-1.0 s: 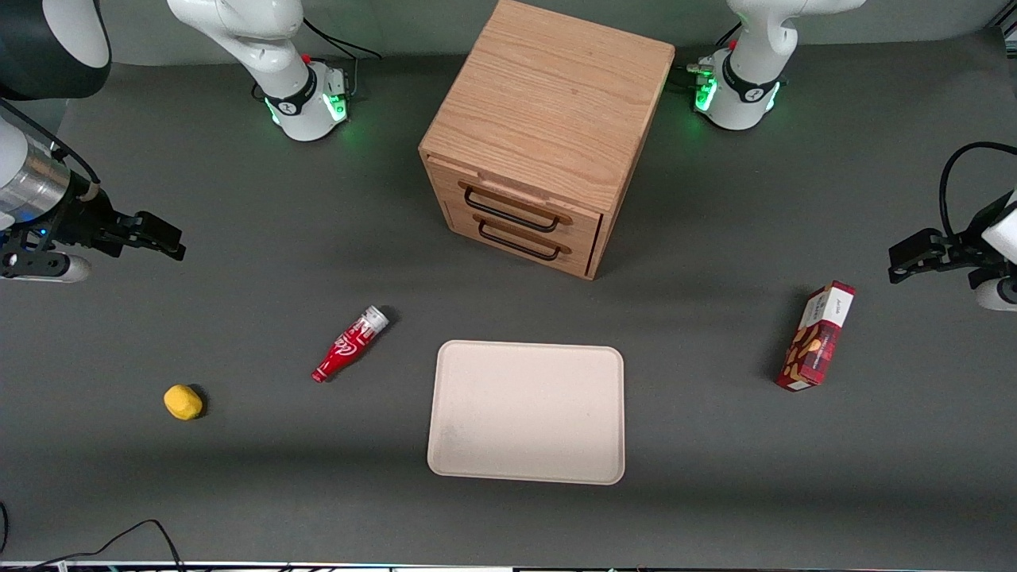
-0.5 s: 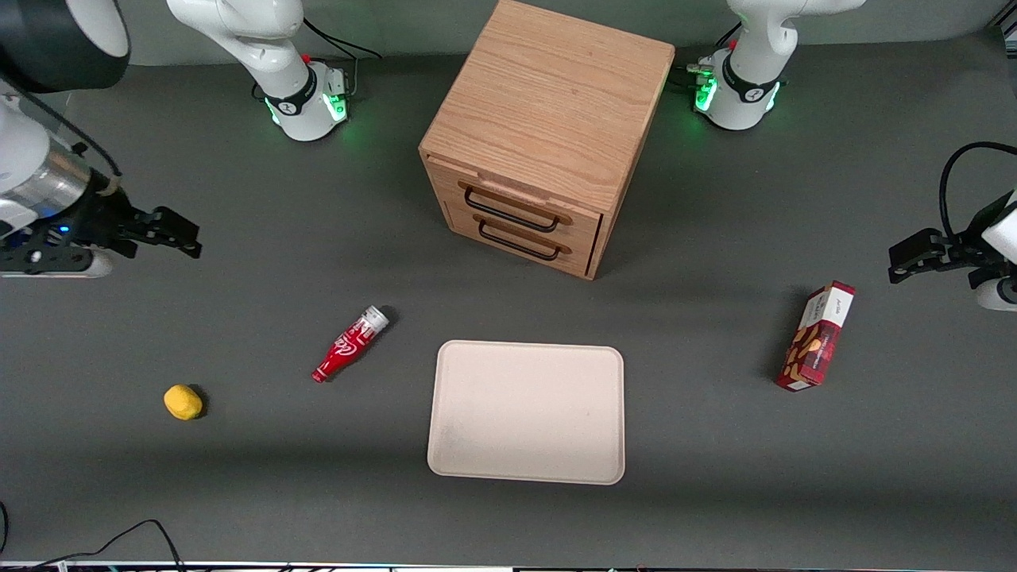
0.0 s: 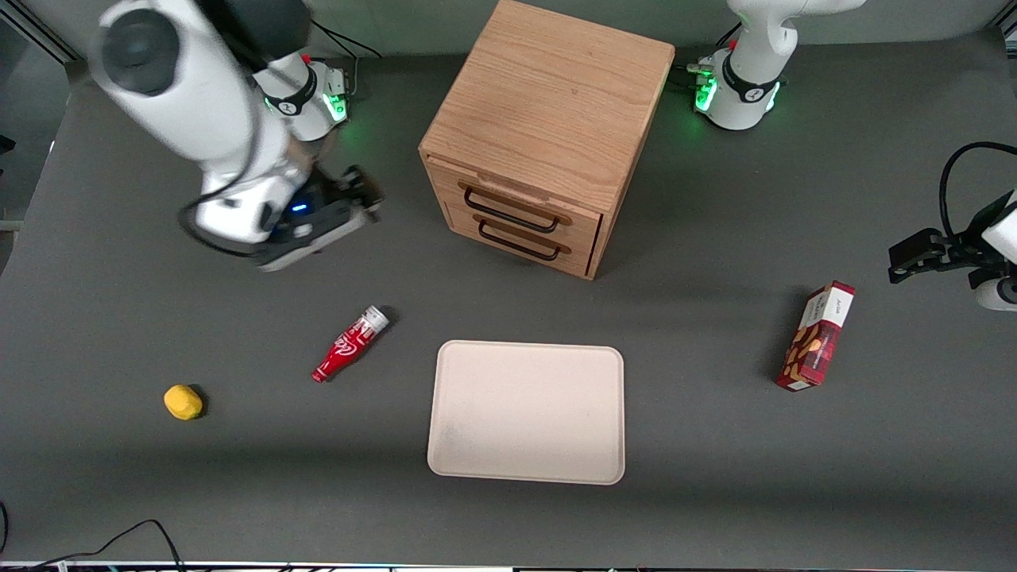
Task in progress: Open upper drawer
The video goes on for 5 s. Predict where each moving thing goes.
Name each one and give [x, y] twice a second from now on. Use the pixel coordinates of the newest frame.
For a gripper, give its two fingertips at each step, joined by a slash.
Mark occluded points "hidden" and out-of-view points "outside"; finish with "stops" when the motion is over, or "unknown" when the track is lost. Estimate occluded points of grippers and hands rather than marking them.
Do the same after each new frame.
upper wooden drawer with black handle: [540, 143] [540, 143] [540, 143] [540, 146] [533, 162] [519, 192] [505, 222] [494, 244] [485, 262] [490, 263] [496, 261]
gripper: [318, 247]/[372, 219] [456, 236]/[493, 196] [487, 249]/[516, 208] [486, 261]/[513, 219] [483, 273]/[508, 230] [463, 302]/[489, 259] [428, 348]/[461, 307] [404, 378]/[441, 339] [398, 389]/[435, 350] [403, 390]/[442, 353] [412, 385]/[451, 348]

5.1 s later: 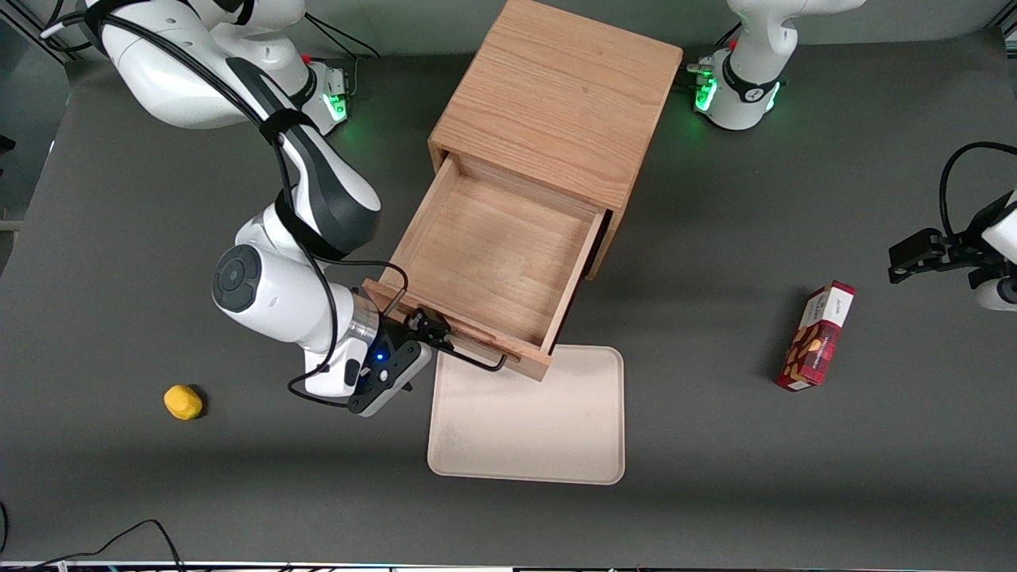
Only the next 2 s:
gripper: [412, 385]/[450, 348] [403, 387]/[441, 350] [392, 382]/[430, 344] [355, 382]/[398, 342] [157, 333]/[213, 314]

